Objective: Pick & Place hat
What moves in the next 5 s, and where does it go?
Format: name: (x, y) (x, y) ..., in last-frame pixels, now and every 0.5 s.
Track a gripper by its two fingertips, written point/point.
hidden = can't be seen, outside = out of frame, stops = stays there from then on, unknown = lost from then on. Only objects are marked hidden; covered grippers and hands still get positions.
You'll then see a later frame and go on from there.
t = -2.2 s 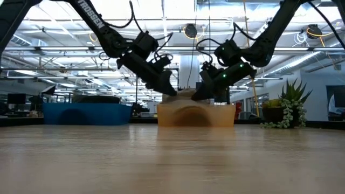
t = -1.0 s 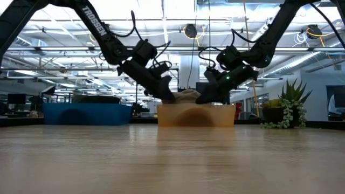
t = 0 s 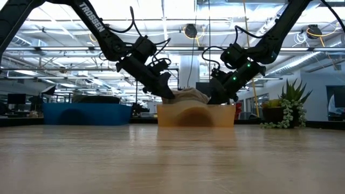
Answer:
robot's left gripper: (173, 97)/(175, 97) (168, 80)/(170, 80) (169, 52)/(170, 49) (144, 53)/(145, 49) (128, 42)/(127, 37) (128, 44)/(127, 39) (127, 44)/(127, 39) (128, 45)/(127, 40) (127, 49)/(127, 45) (126, 45)/(125, 41) (126, 46)/(125, 41)
robot's right gripper: (209, 105)/(209, 105) (211, 92)/(211, 92) (221, 70)/(221, 70) (240, 70)/(240, 70) (247, 68)/(247, 68) (251, 53)/(251, 53) (254, 60)/(254, 60) (256, 56)/(256, 56) (253, 55)/(253, 55) (256, 54)/(256, 54) (257, 55)/(257, 55)

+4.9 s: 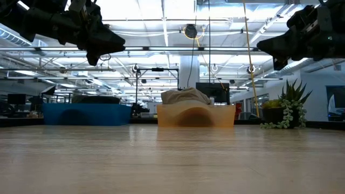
robot's left gripper: (126, 46)/(125, 41) (126, 47)/(125, 43) (125, 46)/(125, 41) (125, 45)/(125, 41) (124, 46)/(124, 42) (123, 43)/(122, 38) (112, 54)/(111, 50) (90, 42)/(85, 37) (88, 54)/(88, 54) (82, 61)/(82, 61) (81, 61)/(81, 61)
robot's right gripper: (257, 53)/(257, 53) (259, 50)/(259, 50) (264, 46)/(264, 46) (266, 62)/(266, 62) (268, 54)/(268, 54) (273, 53)/(273, 53) (271, 47)/(271, 47) stops

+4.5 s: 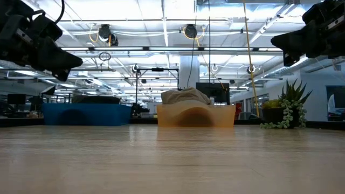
robot's left gripper: (82, 61)/(82, 61) (81, 61)/(81, 61) (82, 57)/(82, 56) (78, 46)/(78, 45) (79, 44)/(79, 43) stops

